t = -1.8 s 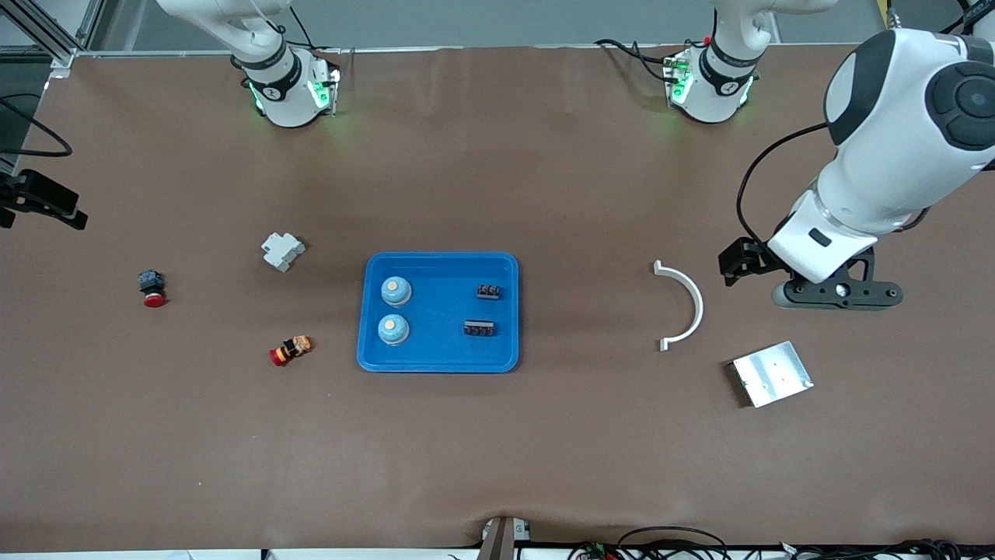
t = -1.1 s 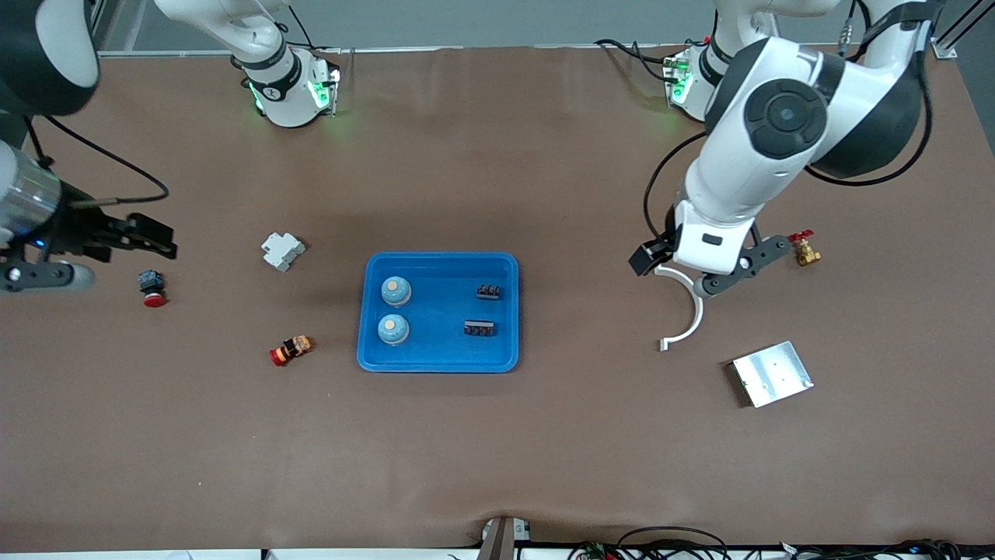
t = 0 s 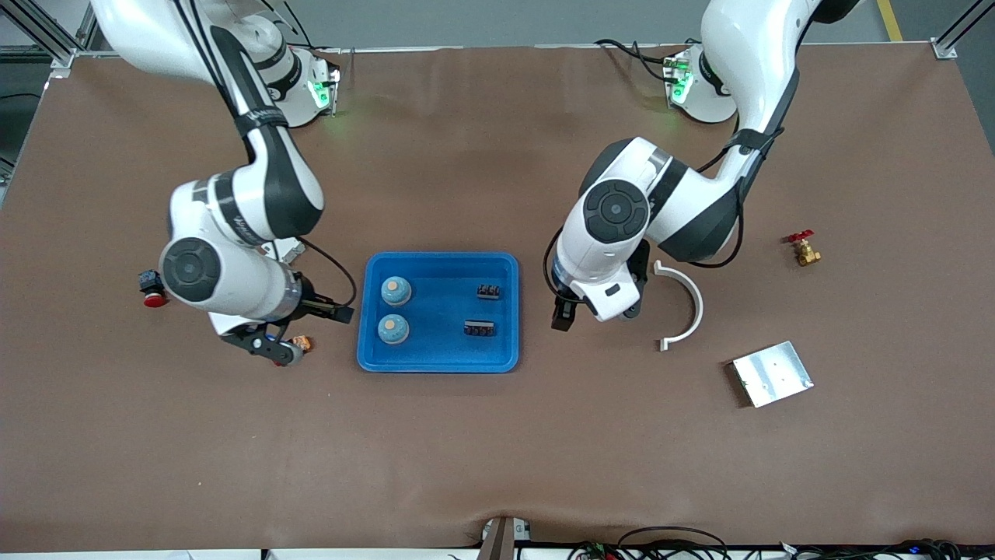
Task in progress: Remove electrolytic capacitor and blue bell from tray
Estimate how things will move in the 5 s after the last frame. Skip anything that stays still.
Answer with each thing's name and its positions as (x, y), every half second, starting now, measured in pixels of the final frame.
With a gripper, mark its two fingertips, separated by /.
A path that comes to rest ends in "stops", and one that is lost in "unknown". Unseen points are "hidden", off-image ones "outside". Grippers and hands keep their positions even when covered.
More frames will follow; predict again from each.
blue bell: (396, 291) (396, 291) (396, 291) (396, 291) (396, 291) (396, 291) (396, 291) (395, 291) (377, 290) (307, 288) (237, 286)
robot's left gripper: (557, 318)/(566, 271) (521, 321)/(526, 278) (500, 324)/(506, 284) (496, 322)/(503, 283) (487, 311)/(495, 274) (483, 305)/(491, 268) (487, 306)/(494, 269) (488, 301)/(493, 275) (490, 298)/(493, 284) (492, 303)/(497, 290) (525, 276)/(537, 265)
robot's right gripper: (304, 298)/(346, 313) (356, 295)/(394, 313) (372, 287)/(409, 303) (377, 280)/(413, 295) (379, 282)/(414, 297) (379, 281)/(414, 296) (380, 282)/(414, 296) (388, 285)/(411, 296) (375, 281)/(400, 292) (256, 292)/(285, 294) (193, 288)/(220, 283)

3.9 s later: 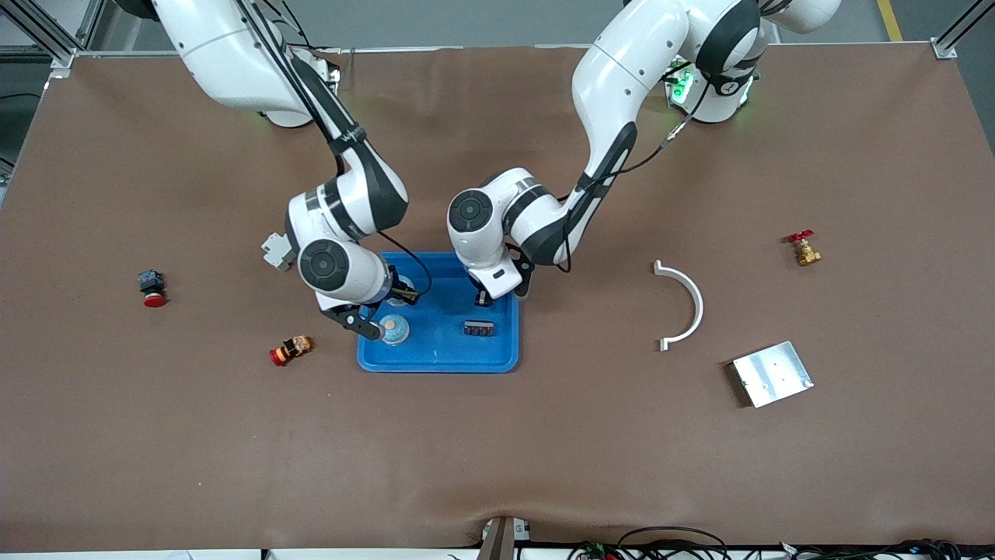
blue bell: (395, 291) (325, 289) (255, 286) (198, 284) (201, 283) stops
robot's left gripper: (490, 297)/(493, 284) (489, 301)/(493, 288) (515, 283)/(525, 271) (533, 277)/(546, 266) (537, 279)/(551, 271) (554, 286)/(570, 283) (550, 278)/(566, 276) (555, 279)/(571, 279) (593, 291)/(609, 292) (623, 295)/(639, 298) (632, 298)/(647, 301)
robot's right gripper: (386, 281)/(410, 294) (290, 290)/(318, 295) (201, 288)/(229, 285) (181, 283)/(207, 276) (183, 279)/(210, 273) (170, 282)/(209, 274) (213, 301)/(257, 301) (322, 311)/(361, 327) (372, 320)/(406, 341) stops

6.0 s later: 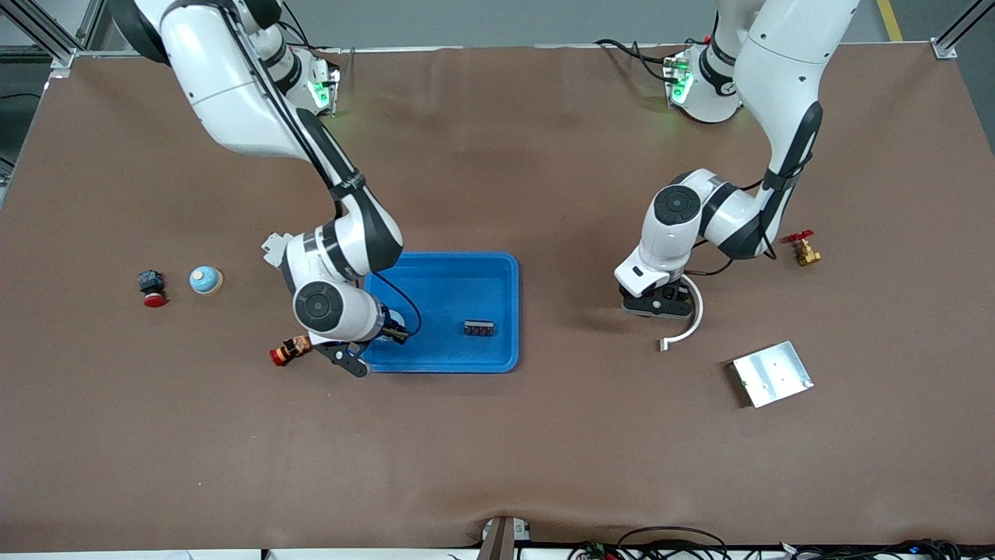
blue bell: (390, 325) (299, 319) (227, 327) (235, 329) (243, 332) stops
robot's left gripper: (640, 309)/(655, 311) (639, 314)/(663, 316) (633, 321)/(675, 322) (611, 328)/(650, 310) (578, 340)/(596, 302) (553, 341)/(565, 301) (542, 345)/(545, 303) (514, 339)/(518, 299) (492, 341)/(498, 303) (477, 335)/(485, 299) (478, 339)/(485, 303)
robot's right gripper: (376, 316)/(400, 331) (282, 315)/(311, 323) (211, 325)/(239, 324) (219, 334)/(248, 333) (233, 332)/(261, 331) (215, 333)/(256, 332) (177, 311)/(223, 309) (104, 253)/(161, 250) (80, 219)/(145, 223) (71, 223)/(135, 229) (41, 226)/(104, 236)

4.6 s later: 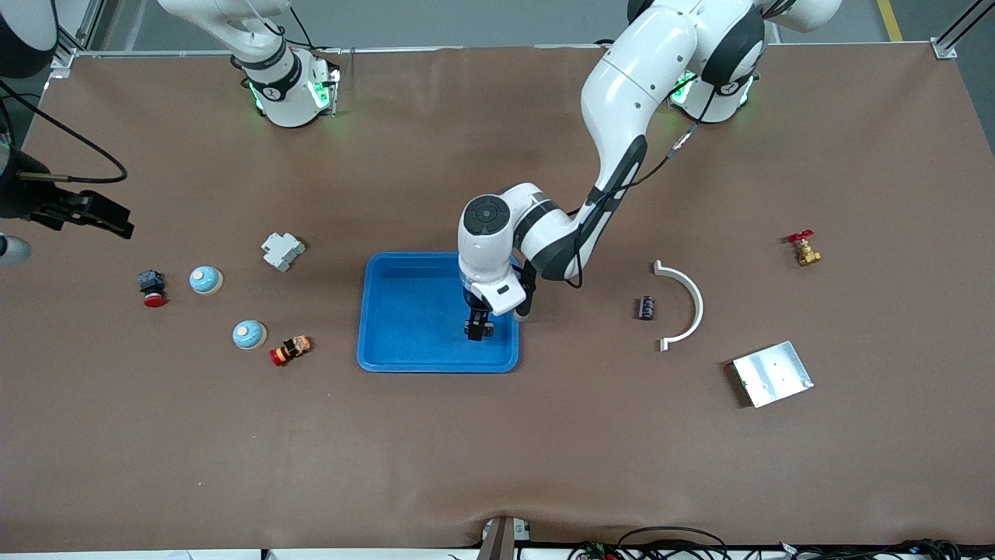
robot's left gripper: (477, 336)/(484, 300) (478, 340)/(486, 304) (479, 342)/(487, 307) (478, 341)/(487, 307) (479, 335)/(483, 319) (483, 341)/(487, 329) (503, 339)/(512, 328) (567, 326)/(582, 320) (661, 308)/(678, 308) (704, 309)/(720, 311) (720, 311)/(736, 314)
robot's right gripper: (64, 224)/(128, 232) (39, 226)/(103, 236) (21, 224)/(87, 231) (16, 222)/(84, 227) (22, 223)/(90, 227) (12, 222)/(80, 227) stops

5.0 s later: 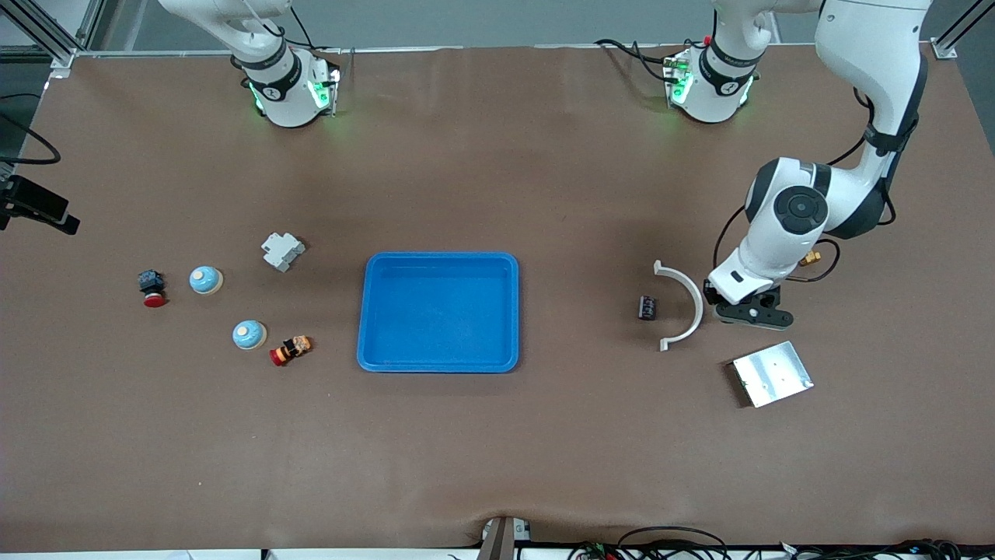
robot's left gripper: (720, 311)/(736, 314) (723, 310)/(737, 312) (716, 307)/(730, 309) (706, 305)/(739, 310) (710, 303)/(754, 310) (710, 301)/(758, 306) (711, 307)/(762, 311) (733, 301)/(790, 305) (740, 280)/(801, 284) (745, 246)/(808, 250) (749, 233)/(814, 238)

